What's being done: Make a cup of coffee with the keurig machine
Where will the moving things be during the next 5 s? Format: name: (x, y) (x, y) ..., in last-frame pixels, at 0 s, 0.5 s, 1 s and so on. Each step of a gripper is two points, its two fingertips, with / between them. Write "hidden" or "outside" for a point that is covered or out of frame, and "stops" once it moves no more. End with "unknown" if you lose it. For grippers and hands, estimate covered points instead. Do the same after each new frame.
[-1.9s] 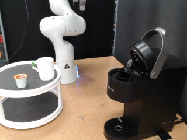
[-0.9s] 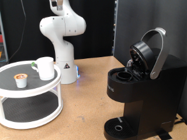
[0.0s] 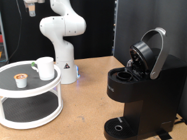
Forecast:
white coffee pod with orange top: (21, 81) (21, 81) (21, 81) (21, 81) (21, 81) (21, 81) (21, 81) (21, 81) (21, 81) (20, 79) (19, 72)
robot gripper: (33, 16)/(29, 11) (26, 18)/(22, 13) (19, 26)/(18, 20) (23, 37)/(21, 31) (25, 55)/(23, 47) (23, 69)/(22, 60) (23, 78)/(22, 68) (24, 82)/(22, 73) (24, 84)/(22, 75) (23, 80)/(22, 76) (21, 73)/(20, 69)

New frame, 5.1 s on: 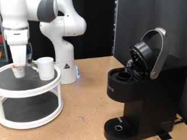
white coffee pod with orange top: (18, 71) (18, 61) (38, 59) (51, 58) (73, 58) (83, 57) (95, 56) (103, 58) (106, 61) (118, 62) (124, 61)
robot gripper: (20, 71)/(20, 67) (20, 61)/(19, 57) (40, 59)/(38, 55) (52, 57)/(50, 54) (73, 57)/(70, 54) (83, 56)/(80, 53) (97, 55)/(93, 52) (105, 57)/(101, 54) (109, 60)/(105, 57) (122, 61)/(117, 58) (128, 60)/(123, 57)

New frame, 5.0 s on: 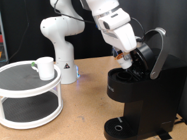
white coffee pod with orange top: (124, 61) (125, 63) (124, 66) (122, 69) (123, 72) stops
robot gripper: (128, 60)/(123, 57) (129, 62)/(124, 59) (128, 65)/(124, 62) (127, 67)/(122, 65) (127, 73)/(122, 70) (128, 77)/(121, 71) (130, 81)/(119, 72) (132, 78)/(120, 69) (132, 71)/(123, 64) (129, 68)/(123, 64) (128, 70)/(119, 63)

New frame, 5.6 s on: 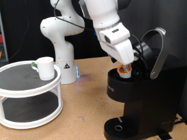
white coffee pod with orange top: (125, 72) (125, 71) (126, 71) (126, 71) (125, 74) (124, 76) stops
robot gripper: (127, 71)/(114, 62) (128, 70)/(115, 61) (129, 68)/(116, 60) (130, 66)/(117, 58) (131, 62)/(118, 54) (128, 61)/(115, 53) (122, 64)/(110, 55) (111, 66)/(101, 57) (108, 61)/(98, 53) (107, 51)/(98, 43) (110, 38)/(100, 32)

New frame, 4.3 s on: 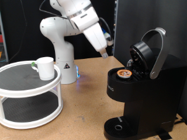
robot gripper: (105, 58)/(97, 50) (109, 40)/(99, 34) (111, 35)/(102, 30) (127, 31)/(116, 26) (147, 28)/(135, 24) (161, 24)/(149, 21) (167, 23)/(159, 22) (169, 25)/(165, 24) (168, 29)/(165, 29) (164, 29)/(161, 28) (151, 28)/(149, 27)

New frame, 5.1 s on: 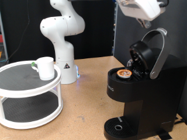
black Keurig lid with silver handle: (149, 54) (149, 54) (149, 54) (149, 54) (149, 54) (149, 54) (149, 54) (147, 54) (142, 56) (136, 60) (132, 66)
robot gripper: (148, 28)/(146, 27) (138, 40)/(135, 39) (145, 30)/(143, 30) (156, 24)/(153, 24) (166, 27)/(163, 26) (168, 30)/(165, 29) (166, 30)/(164, 30) (161, 29)/(159, 28) (148, 31)/(145, 30) (131, 38)/(128, 37) (119, 51)/(116, 49)

